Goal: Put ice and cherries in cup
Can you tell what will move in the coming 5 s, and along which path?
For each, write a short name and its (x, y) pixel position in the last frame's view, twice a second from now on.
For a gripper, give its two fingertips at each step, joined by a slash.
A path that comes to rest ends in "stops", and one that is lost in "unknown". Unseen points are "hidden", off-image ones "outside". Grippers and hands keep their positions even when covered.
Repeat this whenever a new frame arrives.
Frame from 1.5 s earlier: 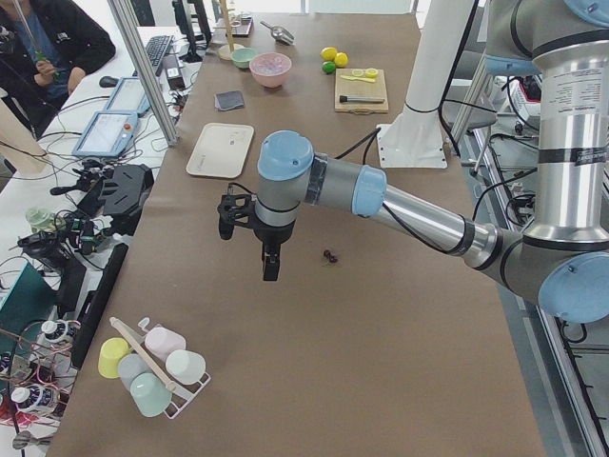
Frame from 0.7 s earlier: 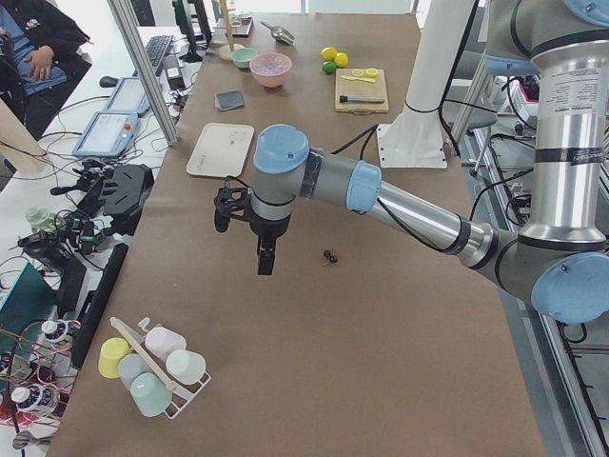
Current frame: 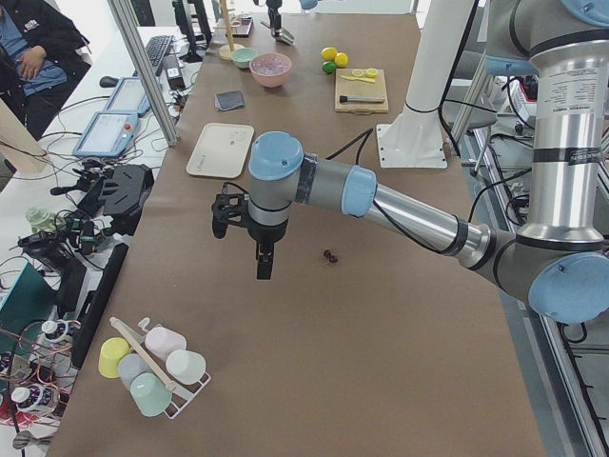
clear ice cube: (268, 71) (268, 71) (268, 71) (268, 71) (262, 72) (255, 73) (260, 97) (268, 123) (271, 130) (275, 130) hidden
robot's right gripper: (277, 41)/(272, 32) (266, 66)/(261, 57) (269, 76)/(264, 69) (270, 80)/(267, 75) (262, 73)/(260, 70) (254, 74)/(253, 71) (262, 102)/(262, 99) (270, 132)/(271, 127) (273, 134)/(274, 130) (280, 136)/(281, 124) (274, 105)/(274, 95)

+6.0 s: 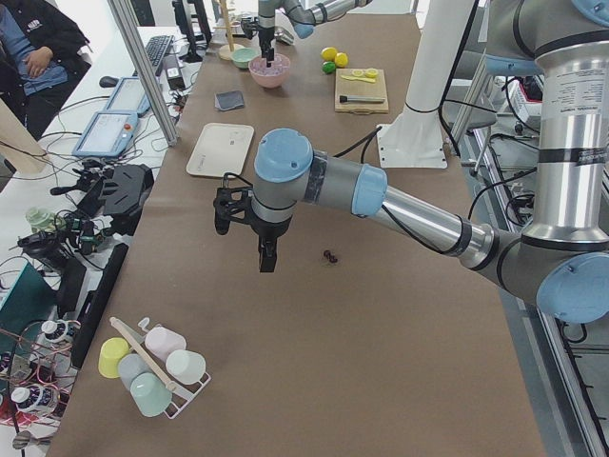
robot's right gripper: (270, 71)/(264, 63) (275, 79)/(270, 71) (277, 80)/(274, 76) (271, 74)/(270, 73) (269, 69)/(269, 68) (273, 75)/(267, 69) (275, 79)/(269, 73) (274, 82)/(269, 76) (271, 80)/(268, 76) (267, 72)/(264, 69) (265, 86)/(264, 82)

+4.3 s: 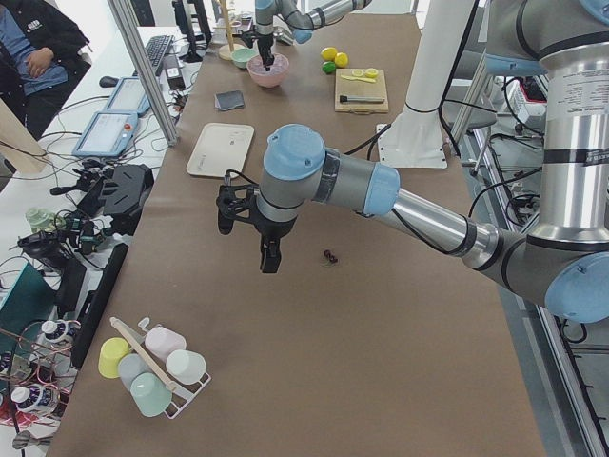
robot's right gripper: (269, 75)/(266, 72) (263, 76)/(261, 73) (271, 111)/(271, 106) (286, 137)/(285, 133) (285, 140)/(285, 134) (278, 126)/(276, 112) (268, 88)/(262, 75) (267, 71)/(259, 60) stops

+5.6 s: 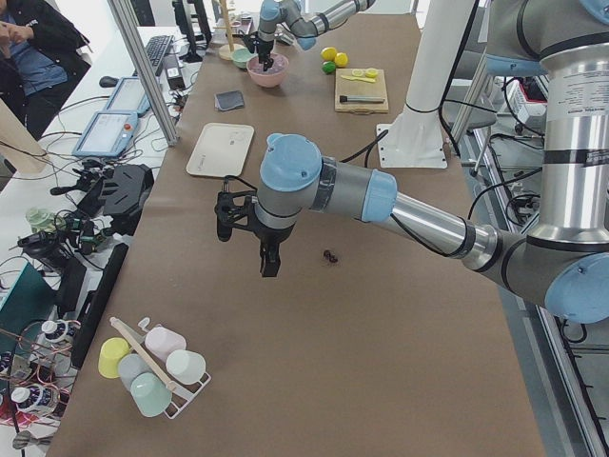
robot's right gripper: (266, 75)/(261, 68) (265, 73)/(264, 72) (268, 70)/(267, 68) (276, 75)/(271, 66) (276, 75)/(270, 64) (277, 69)/(270, 58) (280, 71)/(274, 61) stops

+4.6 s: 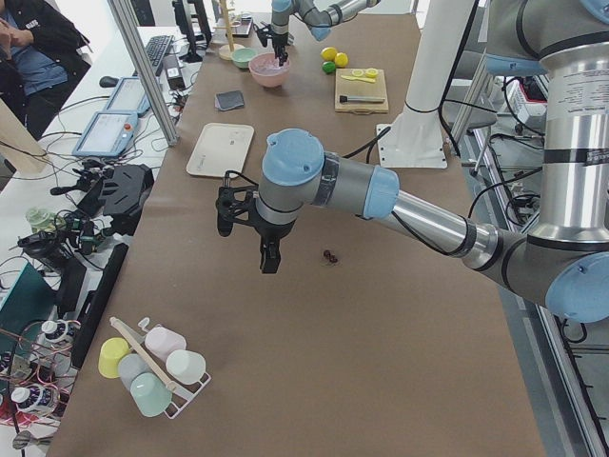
clear ice cube: (281, 67) (281, 67) (281, 67) (281, 67) (281, 67) (278, 65) (275, 63) (274, 76) (273, 101) hidden hidden
robot's right gripper: (282, 69)/(278, 63) (283, 73)/(277, 63) (283, 71)/(277, 64) (282, 71)/(276, 64) (280, 72)/(277, 67) (279, 73)/(276, 68) (277, 69)/(274, 65) (269, 71)/(267, 67) (272, 106)/(272, 102) (273, 130)/(273, 126) (279, 138)/(280, 134)

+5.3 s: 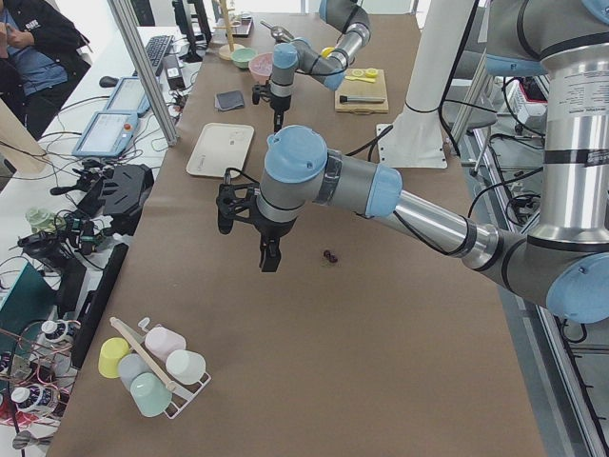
robot's left gripper: (264, 264)/(263, 227) (260, 254)/(262, 218) (259, 231)/(265, 200) (280, 247)/(287, 218) (303, 282)/(307, 253) (306, 276)/(310, 248) (302, 262)/(306, 236) (312, 256)/(314, 233) (320, 259)/(322, 240) (326, 262)/(328, 249) (327, 263)/(329, 252)
robot's right gripper: (280, 140)/(280, 135) (271, 132)/(272, 119) (268, 84)/(267, 74) (291, 39)/(287, 33) (304, 13)/(299, 9) (310, 5)/outside (314, 1)/outside stops

